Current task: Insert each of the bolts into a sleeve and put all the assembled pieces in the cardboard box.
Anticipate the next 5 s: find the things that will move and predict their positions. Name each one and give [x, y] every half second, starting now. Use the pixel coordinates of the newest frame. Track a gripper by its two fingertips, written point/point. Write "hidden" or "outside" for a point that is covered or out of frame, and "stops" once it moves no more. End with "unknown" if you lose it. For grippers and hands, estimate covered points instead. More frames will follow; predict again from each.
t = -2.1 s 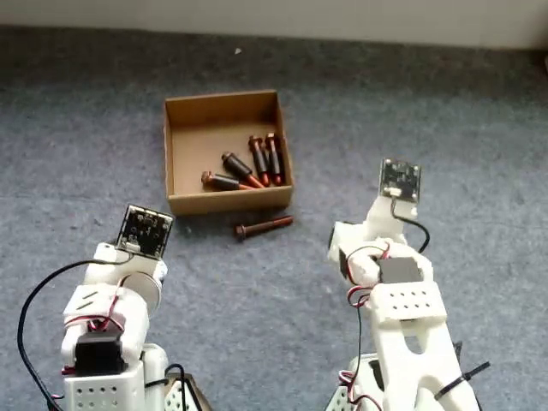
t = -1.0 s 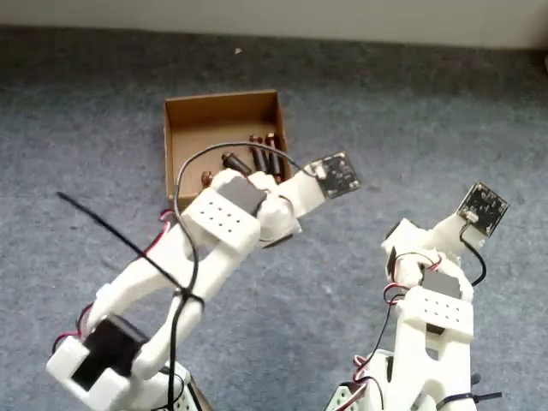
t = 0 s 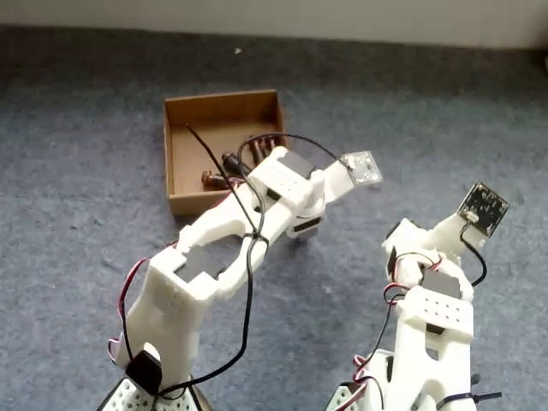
copper-colored bolt: hidden [264, 227] [264, 231] hidden [256, 214] hidden [204, 253] stops
left gripper: [268, 214]/[283, 240] [259, 217]/[272, 239] [258, 227]/[265, 238] [256, 205]/[265, 213] [247, 216]/[259, 222] [230, 231]/[259, 234] [191, 239]/[229, 231] [150, 237]/[186, 229] [146, 234]/[170, 236] [166, 234]/[179, 248] [184, 234]/[188, 259]

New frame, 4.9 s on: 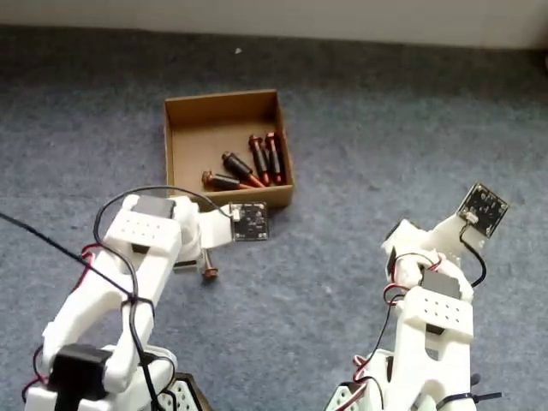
copper-colored bolt: [204, 253] hidden hidden hidden hidden hidden hidden hidden [205, 212] [198, 188] [228, 199]
black sleeve: hidden hidden hidden hidden hidden hidden hidden hidden [346, 208] [276, 234] [253, 237]
left gripper: [181, 234]/[186, 258] [194, 237]/[198, 262] [207, 240]/[209, 267] [220, 243]/[221, 271] [220, 255]/[222, 274] [223, 260]/[225, 272] [225, 250]/[229, 261] [213, 227]/[224, 232] [192, 200]/[212, 202] [175, 178]/[195, 173] [204, 186]/[226, 181]
right gripper: [404, 241]/[416, 249] [404, 241]/[416, 249] [404, 241]/[416, 249] [404, 241]/[416, 249] [404, 241]/[416, 249] [404, 241]/[416, 249] [399, 236]/[412, 244] [376, 211]/[394, 217] [333, 205]/[354, 206] [264, 235]/[283, 227] [241, 238]/[259, 224]

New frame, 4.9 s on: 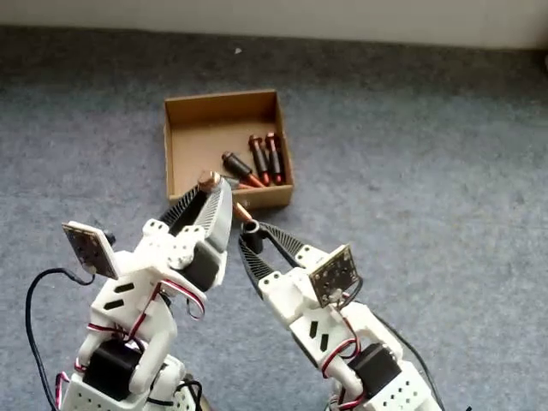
copper-colored bolt: [226, 197] [235, 208] [248, 230] [264, 234] [281, 219] [268, 176] [253, 147] [245, 157] [242, 162] stops
black sleeve: [253, 236] [253, 238] [254, 241] [264, 235] [280, 221] [268, 177] [253, 148] [242, 155] [239, 158] stops
left gripper: [202, 184]/[223, 179] [214, 194]/[235, 191] [222, 203]/[253, 210] [188, 204]/[227, 210] [149, 231]/[171, 232] [139, 251]/[150, 251] [139, 252]/[151, 252] [139, 252]/[151, 252] [139, 252]/[151, 252] [139, 261]/[151, 261] [139, 272]/[151, 272]
right gripper: [241, 237]/[259, 223] [241, 240]/[259, 225] [243, 244]/[262, 227] [252, 235]/[273, 220] [267, 218]/[289, 207] [254, 177]/[276, 167] [238, 146]/[262, 138] [238, 135]/[258, 129] [277, 182]/[286, 177] [301, 220]/[309, 216] [320, 252]/[328, 249]

